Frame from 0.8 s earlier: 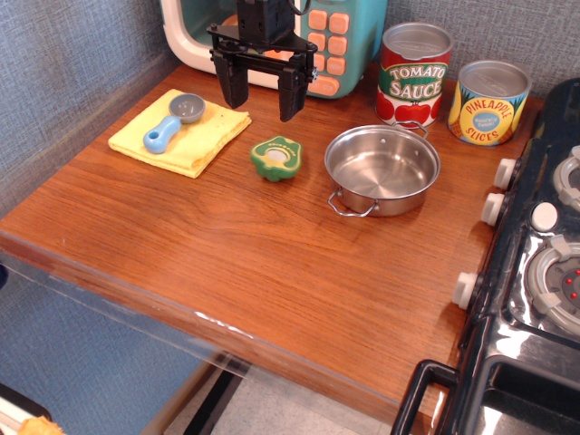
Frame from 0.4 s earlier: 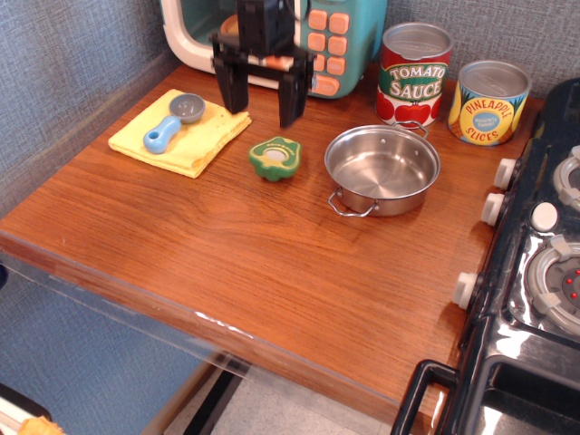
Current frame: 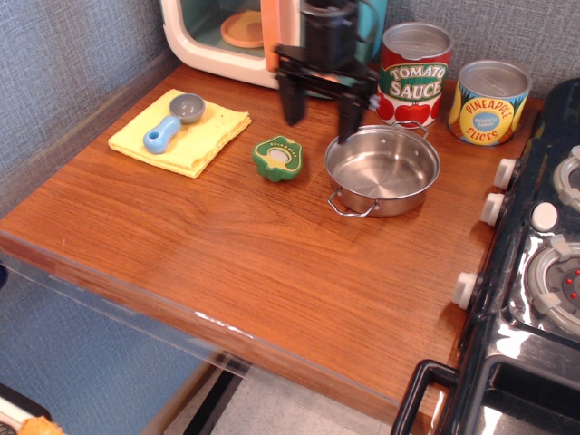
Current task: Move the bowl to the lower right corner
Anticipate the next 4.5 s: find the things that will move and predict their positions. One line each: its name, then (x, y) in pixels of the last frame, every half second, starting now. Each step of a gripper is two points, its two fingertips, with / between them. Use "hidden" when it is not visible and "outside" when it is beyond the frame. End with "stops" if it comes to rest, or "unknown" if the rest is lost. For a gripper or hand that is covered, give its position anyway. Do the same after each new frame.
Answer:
steel pot with two handles: (382, 170) (382, 170) (394, 171) (408, 173) (413, 182) (403, 200) (352, 247) (340, 250) (337, 254) (337, 256)
black robot gripper: (294, 123)/(345, 141) (331, 129)/(379, 151) (344, 142)/(374, 156) (351, 154)/(363, 160) (354, 159)/(366, 164) (344, 169)/(356, 175) (292, 211)/(304, 218) (282, 212)/(295, 219) (273, 193)/(309, 216) (273, 178)/(325, 209)

